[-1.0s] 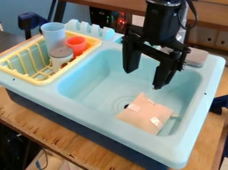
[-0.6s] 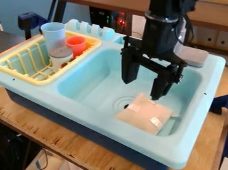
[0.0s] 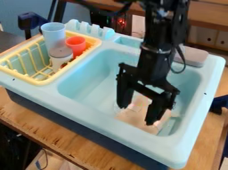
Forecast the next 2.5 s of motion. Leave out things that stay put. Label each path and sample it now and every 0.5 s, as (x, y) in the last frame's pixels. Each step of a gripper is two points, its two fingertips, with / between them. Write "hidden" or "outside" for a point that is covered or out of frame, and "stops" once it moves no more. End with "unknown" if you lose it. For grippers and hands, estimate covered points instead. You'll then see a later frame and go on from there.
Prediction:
peach cloth pad: (145, 115) (145, 115) (145, 116) (156, 104) (166, 95) (159, 102)
black robot gripper: (122, 108)/(149, 125) (123, 118)/(151, 135) (126, 122)/(152, 137) (140, 105)/(165, 119) (151, 94)/(174, 108) (155, 87)/(179, 102)

